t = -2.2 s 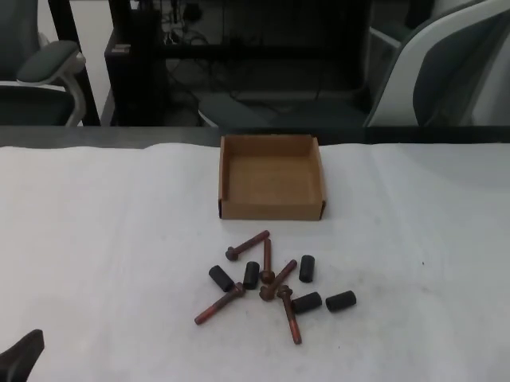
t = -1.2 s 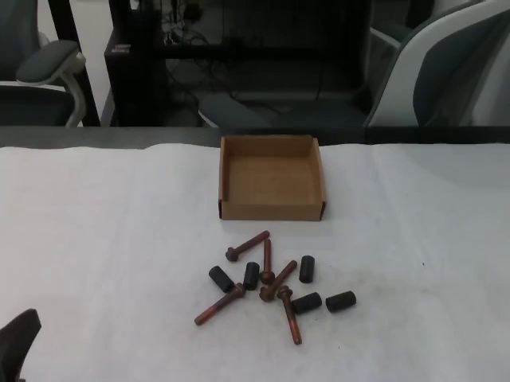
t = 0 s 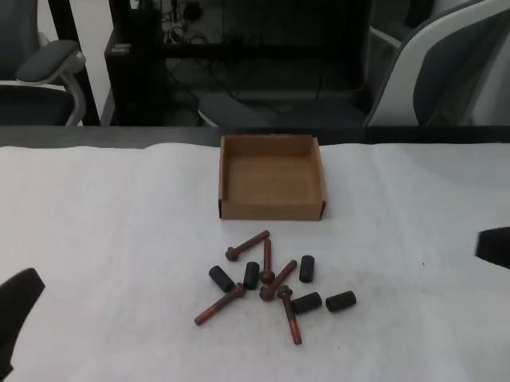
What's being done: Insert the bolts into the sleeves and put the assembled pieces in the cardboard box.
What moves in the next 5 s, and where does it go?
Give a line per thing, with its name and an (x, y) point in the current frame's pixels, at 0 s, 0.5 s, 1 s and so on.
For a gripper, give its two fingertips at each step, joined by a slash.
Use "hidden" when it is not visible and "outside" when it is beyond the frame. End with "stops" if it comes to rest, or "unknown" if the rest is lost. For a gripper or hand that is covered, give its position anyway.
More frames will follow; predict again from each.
robot's left gripper: outside/(25, 288) outside/(27, 278) outside/(16, 256) outside/(5, 239) outside outside outside outside outside outside outside
robot's right gripper: (493, 247)/outside (351, 294)/(389, 260) (364, 332)/(339, 265) (352, 336)/(324, 274) (364, 331)/(340, 278) (351, 316)/(331, 264) (349, 334)/(330, 283) (352, 336)/(333, 286) (346, 327)/(338, 304) (345, 326)/(338, 303) (332, 288)/(333, 265)

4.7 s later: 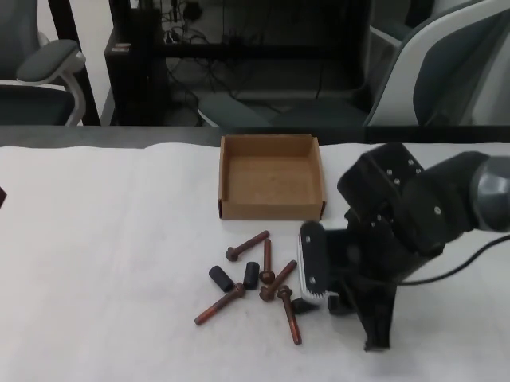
black cylindrical sleeve: (341, 302) (341, 293) (341, 291) (341, 291) (341, 291) (341, 291) (341, 291) (341, 291) (341, 291) (342, 291) (343, 286)
robot's right gripper: (340, 317)/(336, 294) (339, 280)/(343, 258) (355, 286)/(350, 261) (355, 274)/(350, 250) (346, 309)/(334, 260) (352, 333)/(338, 289) (350, 319)/(341, 288) (347, 312)/(339, 281) (345, 314)/(337, 284) (345, 309)/(340, 292) (349, 305)/(347, 288)

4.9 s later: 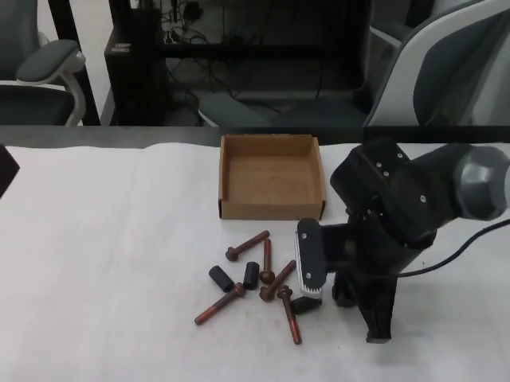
black cylindrical sleeve: (343, 290) (340, 272) (337, 255) (349, 254) (354, 252) (352, 248) stops
robot's left gripper: outside outside/(38, 179) (89, 212)/(132, 244) (139, 264)/(177, 298) (181, 285)/(213, 322) (184, 267)/(214, 299) (209, 279)/(238, 313) (207, 281)/(237, 315) (213, 292)/(242, 325) (221, 286)/(247, 317) (217, 290)/(240, 322)
robot's right gripper: (347, 305)/(344, 288) (350, 289)/(353, 272) (339, 267)/(345, 249) (357, 288)/(366, 270) (351, 260)/(363, 244) stops

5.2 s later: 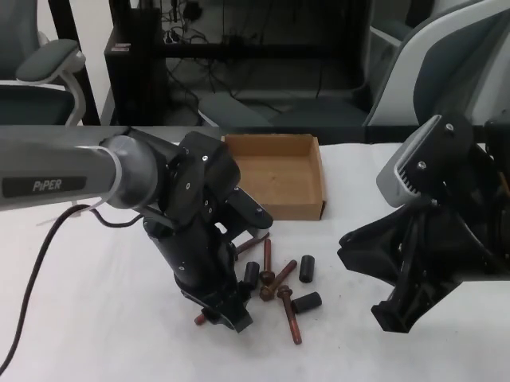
black cylindrical sleeve: (351, 246) (351, 246) (351, 246) (344, 234) (321, 201) (294, 177) (276, 170) (268, 158) (275, 147) (273, 140) (273, 135)
rusty flanged bolt: (221, 303) (219, 303) (214, 306) (237, 196) (250, 99) (237, 50) (256, 67) (275, 79) (267, 75) (261, 71) (264, 72)
robot's left gripper: (217, 292)/(241, 324) (226, 302)/(230, 309) (219, 303)/(224, 309) (235, 175)/(241, 179) (271, 100)/(276, 102) (230, 30)/(234, 29) (252, 64)/(255, 63) (282, 79)/(285, 79) (277, 76)/(280, 76) (264, 69)/(267, 69) (274, 72)/(278, 72)
robot's right gripper: (350, 258)/(362, 242) (350, 258)/(362, 242) (350, 259)/(362, 242) (348, 257)/(360, 240) (325, 213)/(338, 198) (283, 171)/(297, 161) (266, 181)/(279, 170) (260, 165)/(272, 154) (268, 150)/(281, 142) (268, 142)/(280, 134) (263, 133)/(275, 125)

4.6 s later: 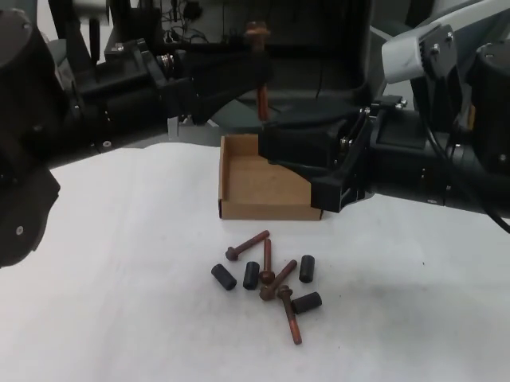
black cylindrical sleeve: (273, 138) (274, 134) (275, 129) (276, 126) (278, 129) (280, 132) (283, 126) (288, 159) (295, 178) (282, 169) (269, 159)
rusty flanged bolt: (260, 70) (265, 72) (269, 75) (274, 79) (276, 92) (278, 104) (284, 135) (291, 172) (299, 191) (285, 178) (271, 166)
robot's left gripper: (264, 69)/(267, 69) (274, 72)/(278, 72) (274, 73)/(278, 73) (273, 72)/(278, 73) (276, 100)/(281, 101) (275, 100)/(282, 102) (261, 88)/(289, 89) (163, 89)/(168, 87) (63, 153)/(75, 156) outside outside/(3, 260)
robot's right gripper: (266, 141)/(279, 133) (263, 133)/(275, 124) (264, 129)/(277, 121) (273, 121)/(287, 114) (275, 125)/(289, 118) (275, 128)/(288, 122) (276, 123)/(289, 117) (279, 162)/(292, 153) (286, 181)/(299, 172) (289, 206)/(302, 196) (261, 163)/(275, 154)

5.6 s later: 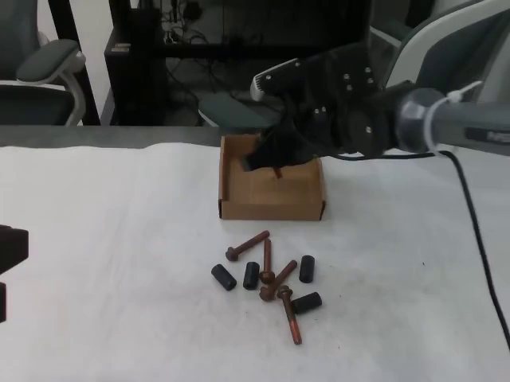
black cylindrical sleeve: (267, 150) (272, 174) (277, 185) stops
rusty flanged bolt: (269, 154) (273, 178) (280, 188) stops
robot's left gripper: outside/(12, 243) (2, 241)/(16, 245) (2, 241)/(16, 245) (2, 241)/(16, 245) (2, 233)/(16, 238) (14, 226)/(27, 232) (15, 218)/(28, 224) (13, 191)/(27, 196) (15, 191)/(28, 197) (23, 194)/(36, 201) (23, 195)/(36, 201)
robot's right gripper: (259, 149)/(271, 143) (263, 173)/(274, 166) (267, 187)/(289, 172) (268, 189)/(303, 165) (282, 164)/(321, 141) (295, 208)/(340, 182) (316, 290)/(334, 231) (351, 304)/(339, 248) (346, 310)/(331, 254) (333, 333)/(315, 283) (325, 332)/(305, 284)

